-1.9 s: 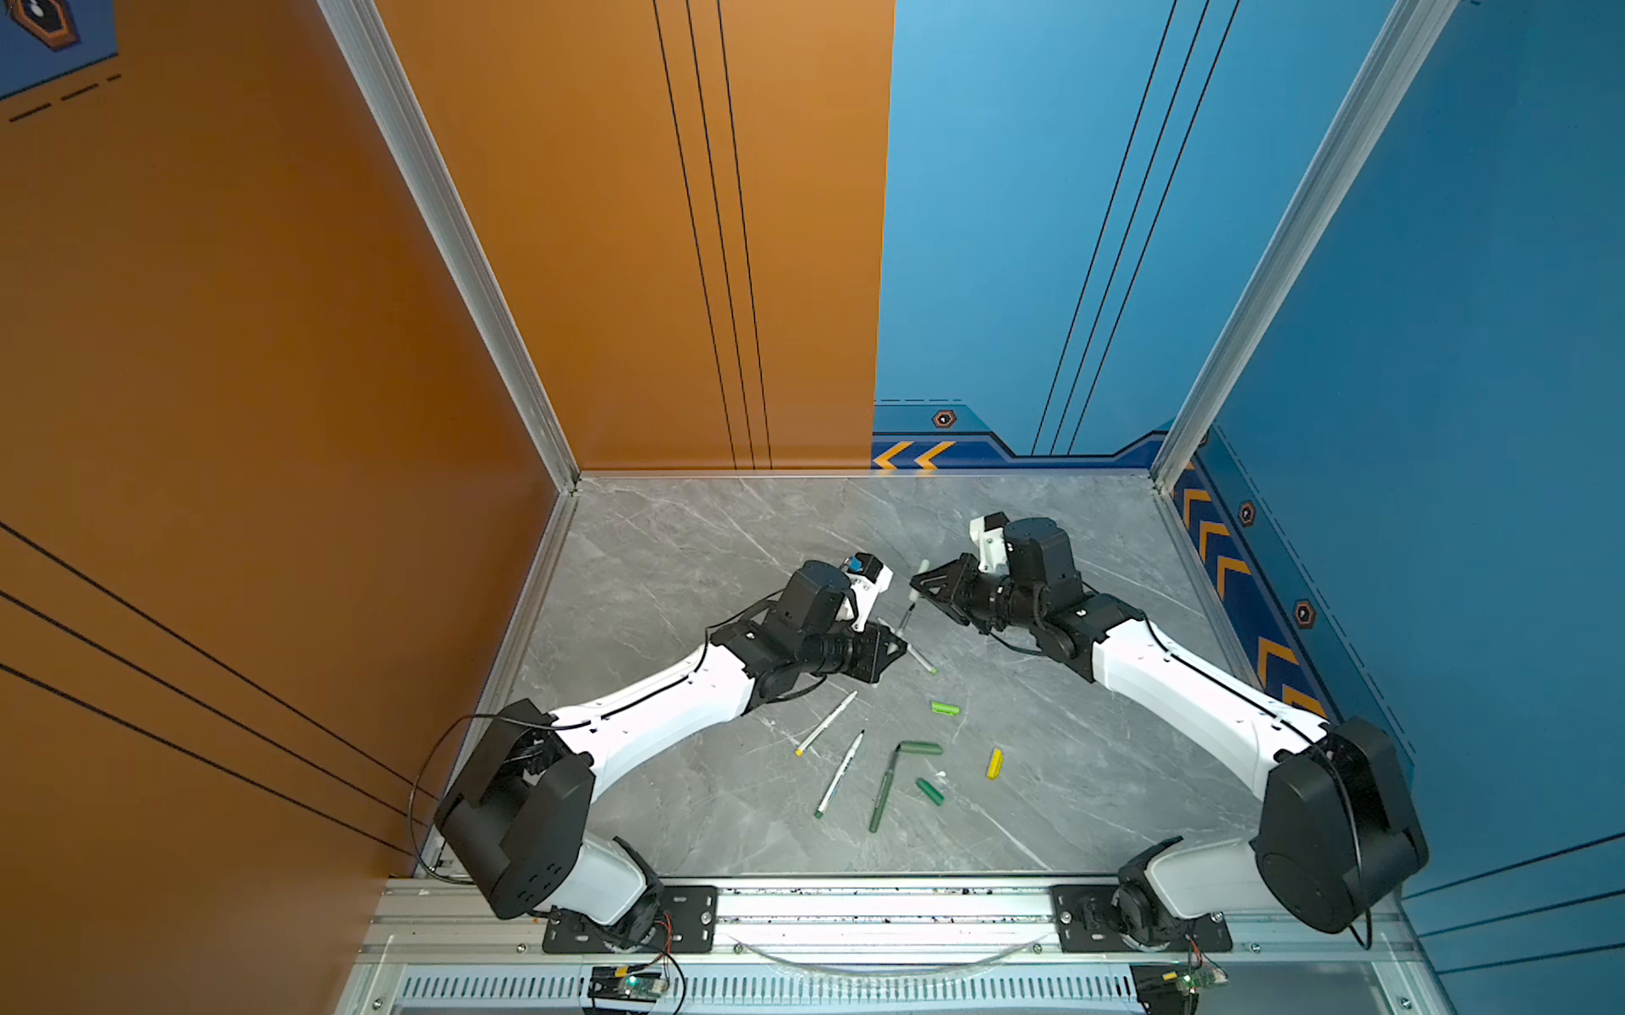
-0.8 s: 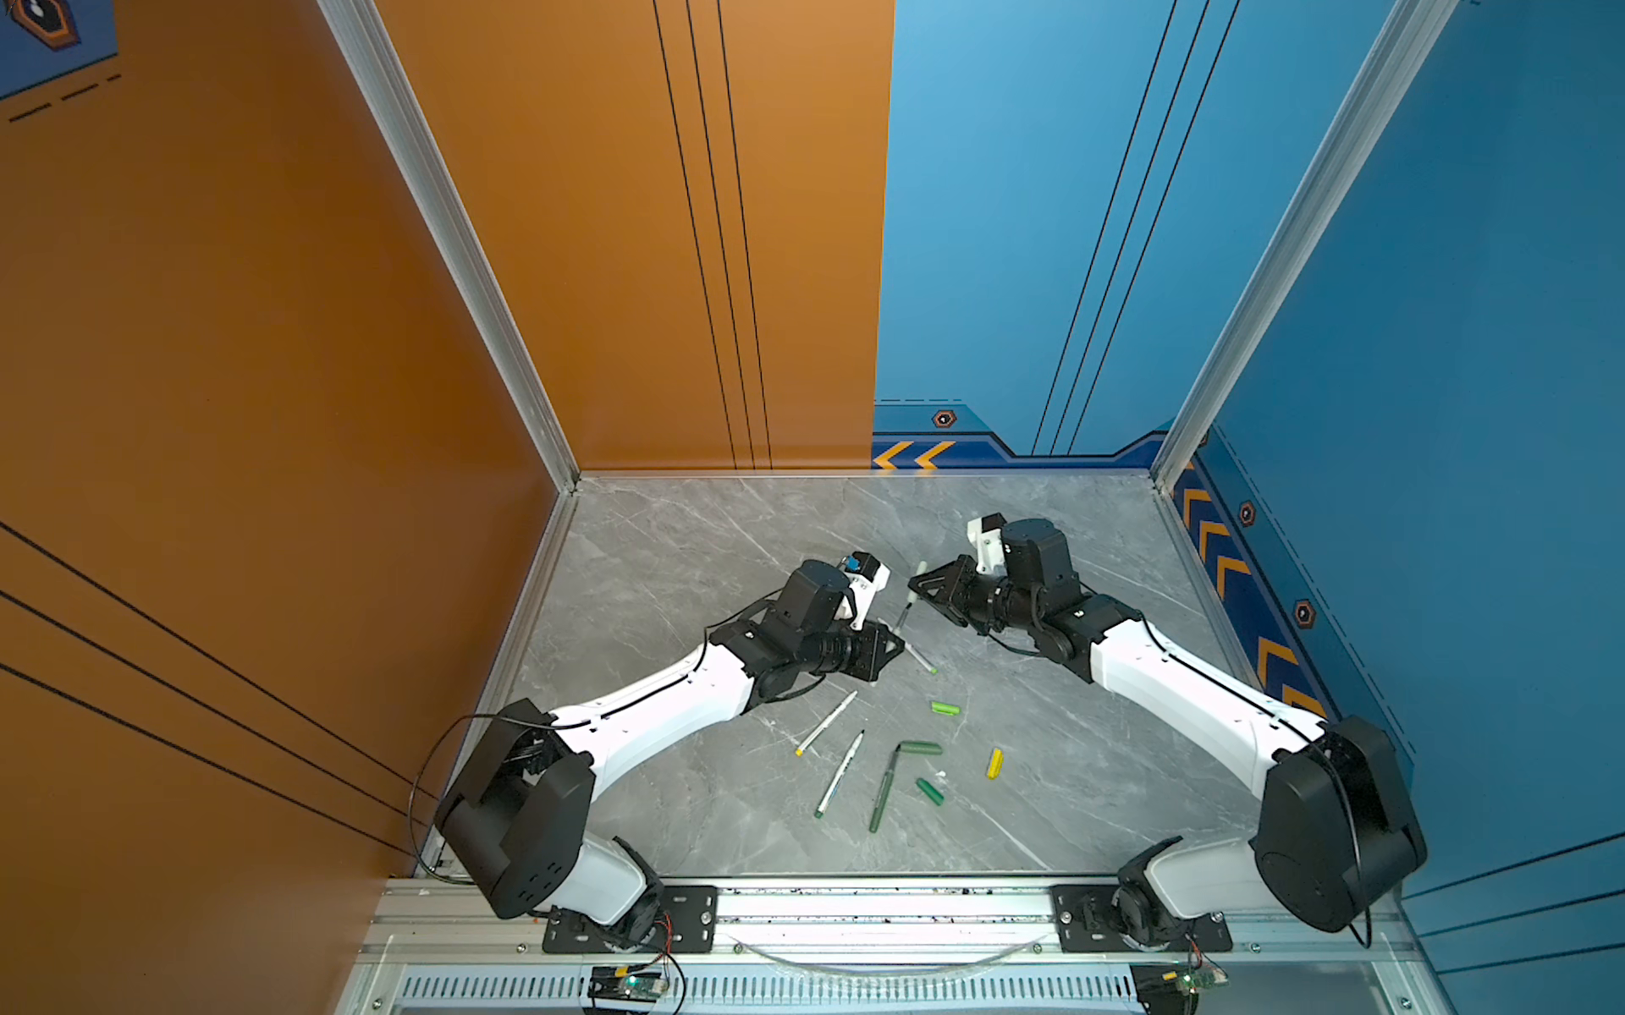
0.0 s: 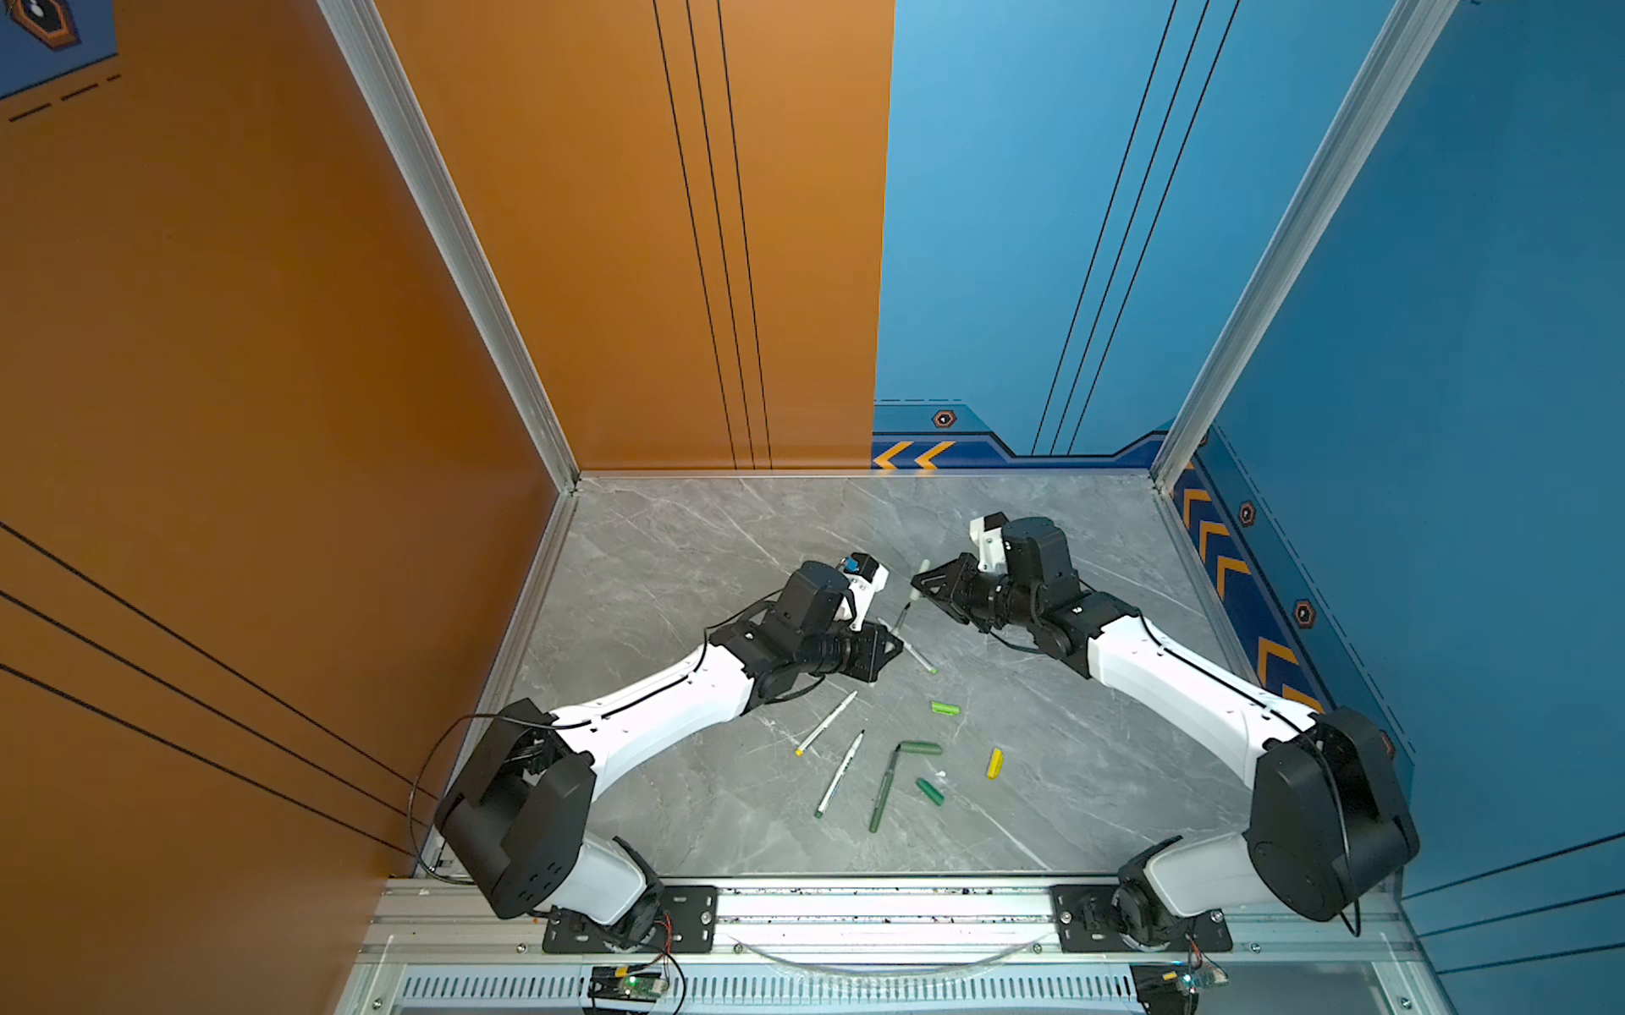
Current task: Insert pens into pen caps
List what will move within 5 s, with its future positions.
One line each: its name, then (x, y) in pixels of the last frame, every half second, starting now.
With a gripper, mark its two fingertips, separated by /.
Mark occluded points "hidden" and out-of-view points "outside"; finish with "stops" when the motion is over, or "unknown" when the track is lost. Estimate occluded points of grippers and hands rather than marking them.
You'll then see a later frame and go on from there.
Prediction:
pale green pen: (896, 634) (896, 634) (894, 632) (891, 625) (890, 626) (889, 627) (905, 636) (909, 631) (903, 619) (899, 612) (841, 581)
pale green pen cap: (922, 573) (919, 573) (909, 581) (903, 588) (900, 594) (896, 599) (915, 608) (919, 603) (911, 591) (906, 586) (846, 556)
robot's left gripper: (896, 646)/(900, 647) (896, 646)/(901, 647) (896, 641)/(901, 642) (893, 632)/(897, 633) (881, 629)/(886, 630) (890, 640)/(894, 641) (913, 649)/(917, 650) (914, 641)/(918, 643) (908, 617)/(912, 618) (902, 610)/(907, 612) (842, 596)/(847, 596)
robot's right gripper: (915, 582)/(919, 586) (912, 584)/(916, 588) (903, 592)/(908, 596) (892, 598)/(897, 602) (881, 600)/(885, 604) (913, 564)/(933, 580) (909, 584)/(923, 593) (910, 592)/(915, 595) (901, 572)/(906, 575) (899, 568)/(904, 570) (934, 518)/(953, 533)

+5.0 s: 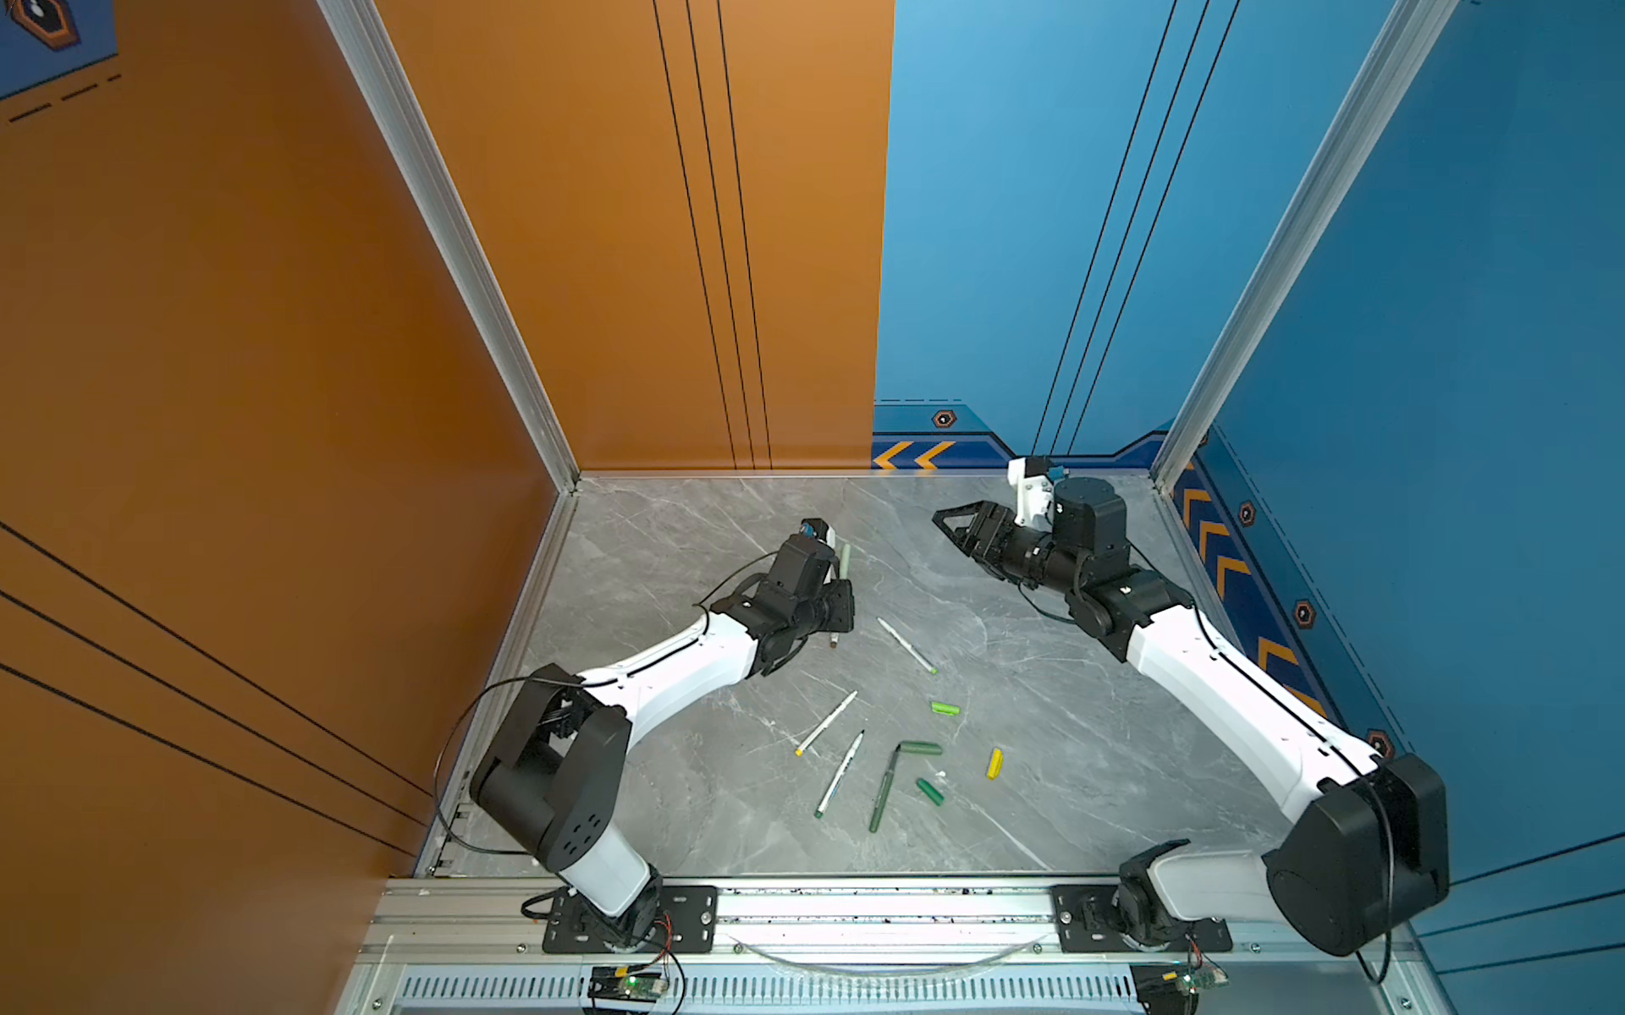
pale green pen: (840, 581) (824, 602) (820, 604) (817, 606) (814, 606) (812, 606) (812, 606) (812, 606) (812, 606) hidden hidden
pale green pen cap: (845, 556) hidden hidden hidden hidden hidden hidden (818, 581) (818, 581) hidden hidden
white pen with lime end: (906, 645) (906, 645) (906, 645) (906, 645) (906, 645) (906, 645) (906, 645) (906, 645) (900, 624) (905, 574) (910, 579)
robot's left gripper: (842, 596)/(847, 596) (802, 614)/(807, 614) (813, 603)/(818, 604) (815, 605)/(819, 605) (810, 604)/(822, 604) (814, 570)/(839, 571) (773, 618)/(810, 614) (773, 610)/(808, 606) (778, 608)/(813, 604) (864, 608)/(894, 618) (904, 611)/(922, 618)
robot's right gripper: (934, 518)/(953, 533) (936, 565)/(958, 579) (943, 567)/(964, 582) (950, 565)/(971, 580) (954, 562)/(975, 577) (936, 590)/(963, 601) (891, 643)/(926, 636) (896, 648)/(912, 643) (898, 638)/(902, 637) (902, 577)/(905, 578) (909, 573)/(912, 574)

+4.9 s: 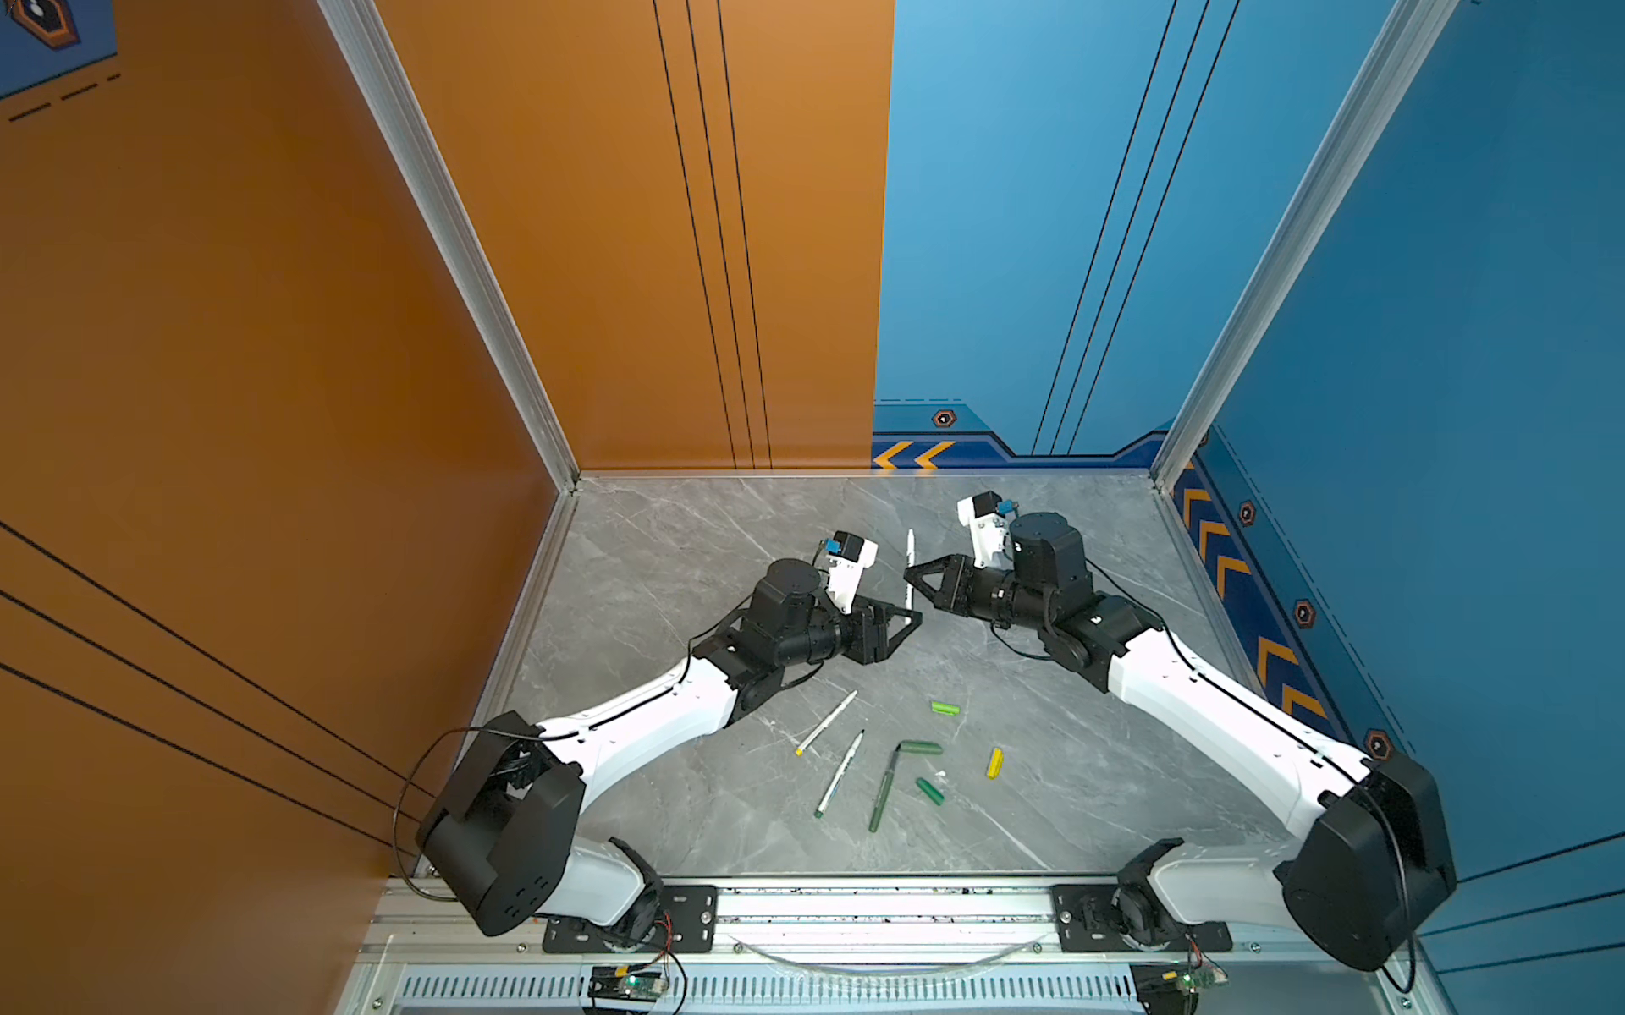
white pen with lime end: (909, 579) (914, 581) (876, 576) (857, 597) (848, 612) (848, 612) (847, 612) (856, 613) (864, 614) (880, 622) (897, 632)
robot's left gripper: (897, 612)/(921, 621) (914, 609)/(917, 610) (878, 601)/(882, 602) (844, 633)/(849, 633) (847, 638)/(851, 639) (845, 637)/(850, 638) (843, 637)/(848, 637) (843, 636)/(847, 637) (854, 639)/(858, 640) (902, 666)/(906, 669) (910, 670)/(914, 672)
robot's right gripper: (908, 574)/(911, 575) (911, 579)/(914, 580) (916, 596)/(942, 605) (922, 694)/(957, 692) (927, 720)/(961, 708) (923, 714)/(957, 700) (933, 716)/(947, 710) (934, 716)/(940, 714) (940, 670)/(946, 670) (954, 587)/(959, 589) (940, 577)/(945, 580)

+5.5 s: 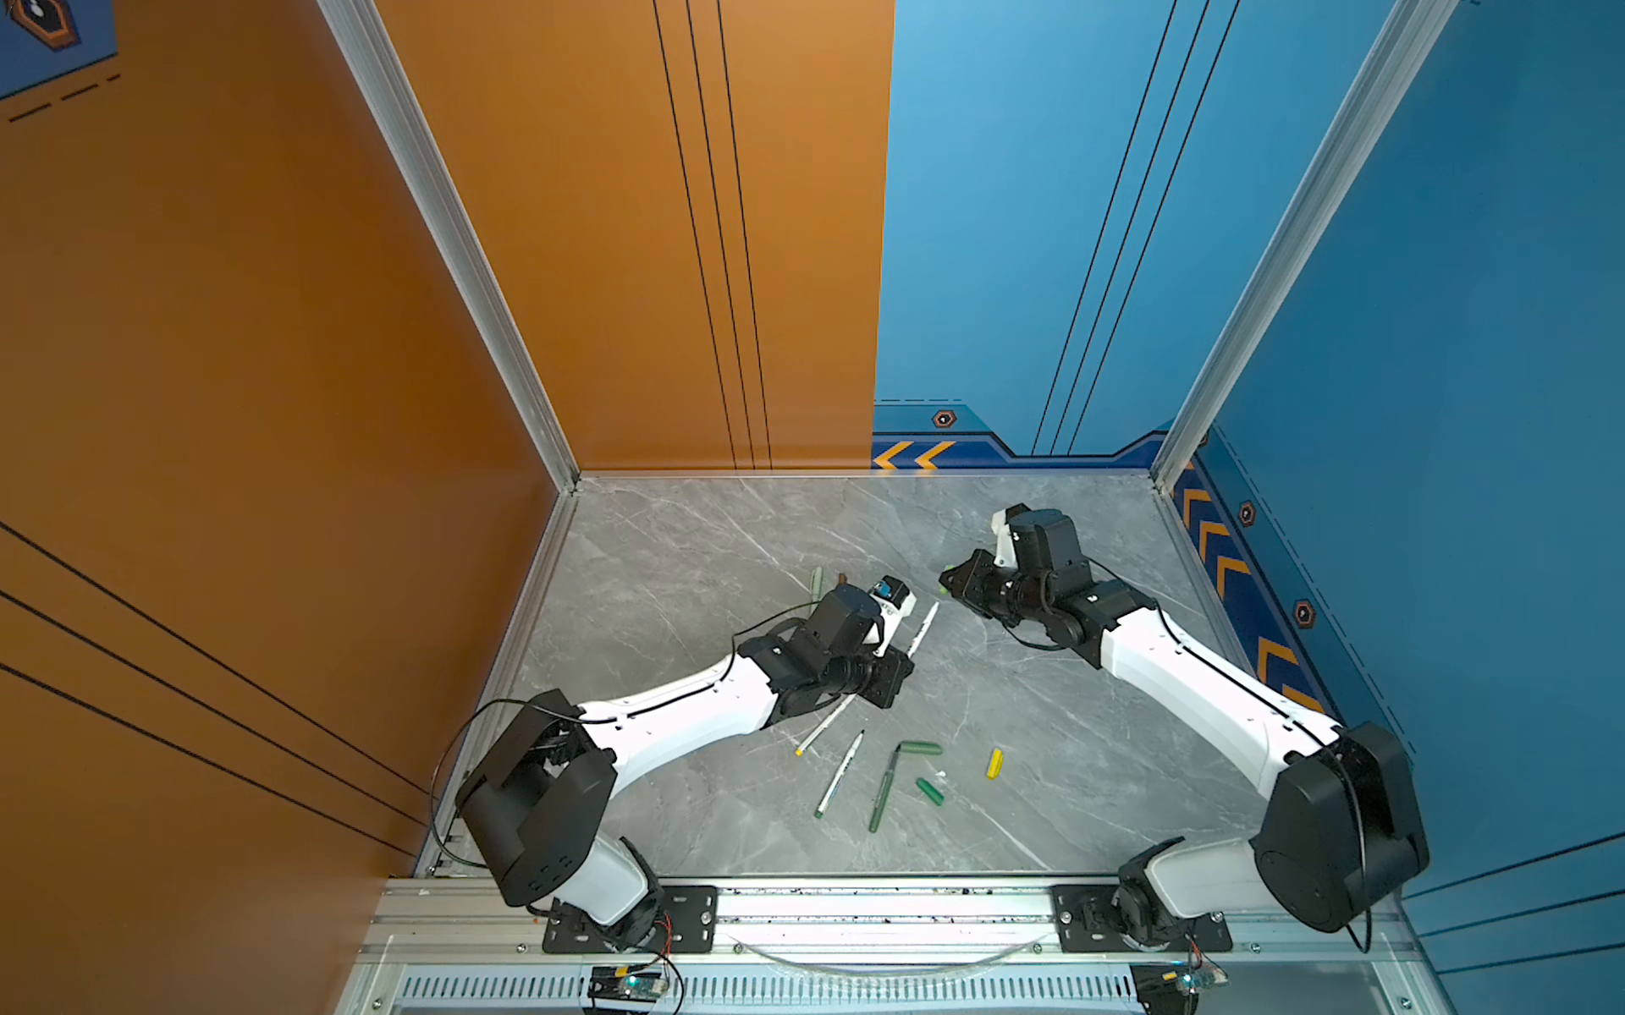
white pen with lime end: (914, 642) (914, 641) (914, 640) (914, 635) (907, 630) (895, 627) (889, 617) (901, 593) stops
lime green pen cap: hidden hidden hidden hidden hidden (909, 584) (902, 574) (909, 545) stops
robot's left gripper: (907, 667)/(911, 669) (908, 664)/(912, 666) (907, 662)/(911, 664) (908, 657)/(912, 659) (901, 653)/(905, 654) (892, 641)/(897, 642) (888, 631)/(892, 632) (904, 608)/(908, 609) (912, 616)/(916, 617) (909, 613)/(913, 614) (863, 626)/(885, 630)
robot's right gripper: (943, 578)/(947, 581) (941, 584)/(946, 586) (936, 587)/(940, 589) (928, 590)/(933, 592) (914, 595)/(918, 597) (901, 591)/(905, 593) (895, 582)/(898, 584) (906, 548)/(918, 554) (890, 578)/(908, 582) (898, 588)/(900, 588) (902, 584)/(905, 585)

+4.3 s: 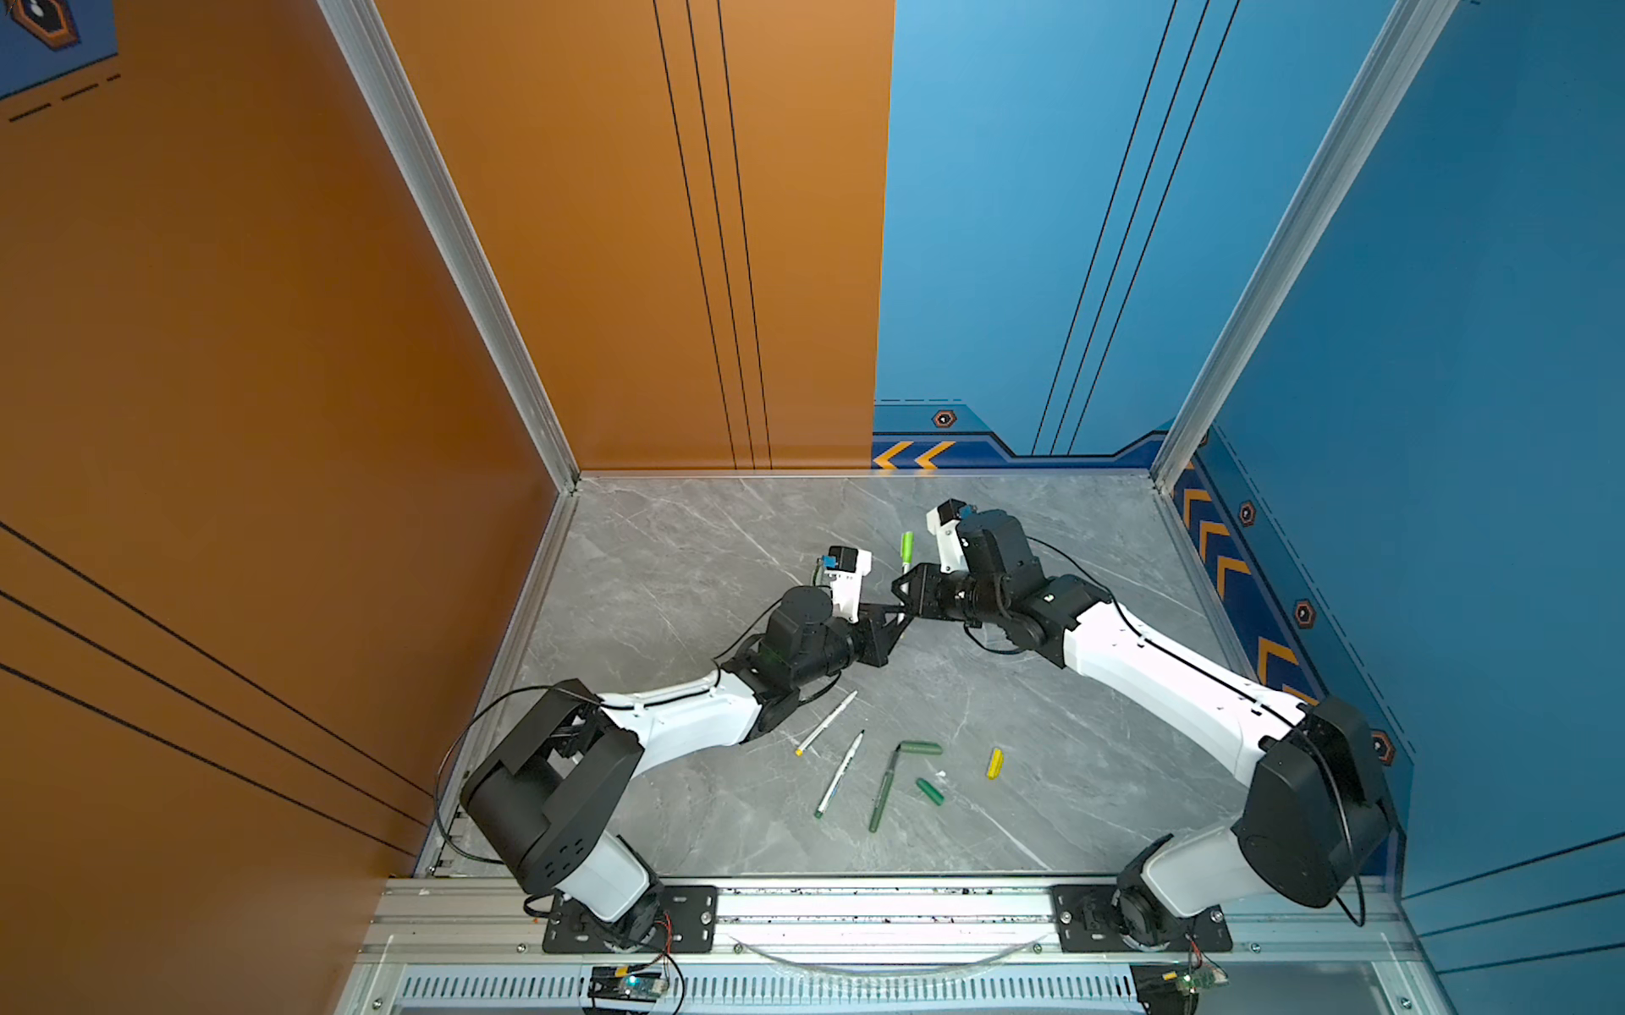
white pen with lime end: (904, 591) (899, 590) (889, 593) (873, 600) (868, 596) stops
lime green pen cap: (906, 548) (903, 550) (901, 551) hidden hidden (863, 569) stops
white pen with yellow end: (825, 723) (825, 723) (825, 723) (825, 723) (825, 723) (825, 723) (825, 723) (825, 723) (825, 723) (830, 725) (854, 691)
robot's left gripper: (910, 613)/(914, 614) (894, 621)/(908, 623) (817, 625)/(850, 632) (800, 632)/(836, 640) (800, 634)/(836, 642) (798, 630)/(835, 638) (790, 631)/(828, 639) (822, 693)/(857, 711) (818, 725)/(843, 741) (826, 730)/(831, 733) (834, 705)/(837, 706)
robot's right gripper: (893, 587)/(903, 588) (900, 586)/(903, 587) (880, 588)/(883, 589) (870, 597)/(873, 598) (866, 595)/(872, 597) (860, 593)/(872, 596) (877, 575)/(894, 578) (944, 625)/(972, 630) (973, 670)/(1004, 676) (975, 666)/(1006, 672) (973, 644)/(1003, 653)

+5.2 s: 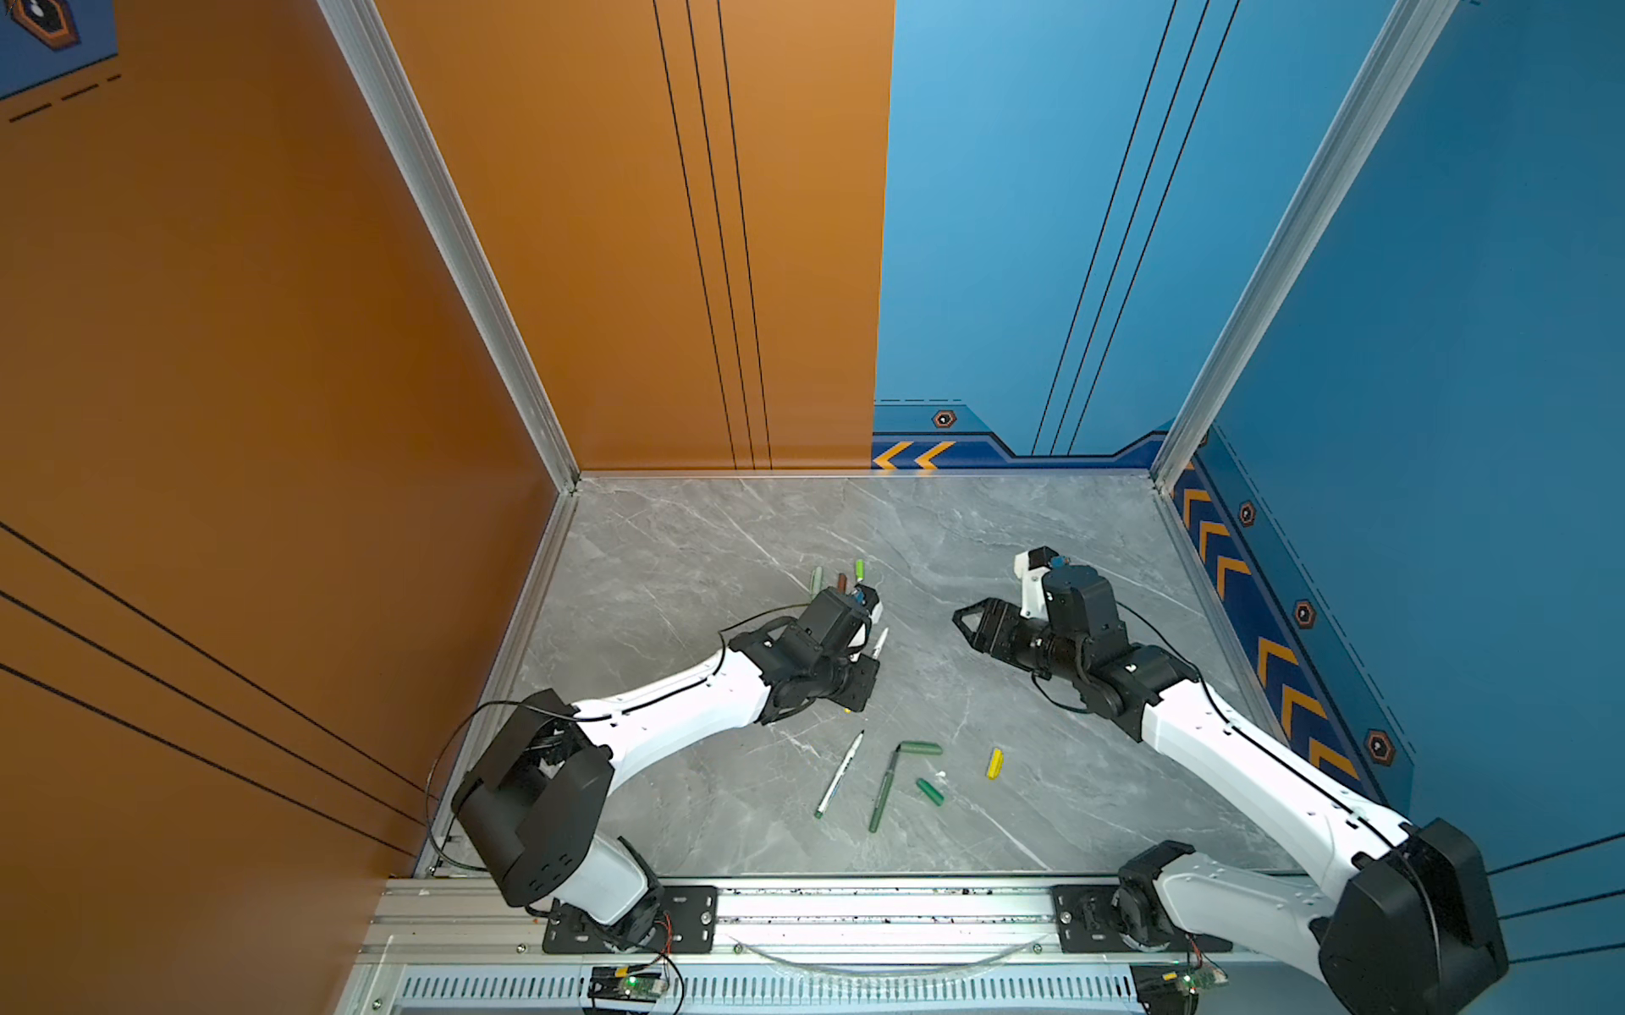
white pen with yellow end: (868, 667) (896, 667) (898, 660) (904, 652) (884, 639) stops
robot's left gripper: (864, 676)/(867, 677) (897, 667)/(899, 668) (900, 661)/(903, 662) (903, 667)/(907, 668) (881, 664)/(885, 666) stops
robot's right gripper: (955, 617)/(981, 629) (894, 622)/(915, 629) (892, 623)/(895, 624) (896, 614)/(899, 615) (927, 625)/(956, 632) (988, 729)/(1014, 732) (992, 755)/(1012, 756) (983, 759)/(999, 760) (976, 764)/(991, 766) (978, 766)/(986, 766) (990, 747)/(998, 748)

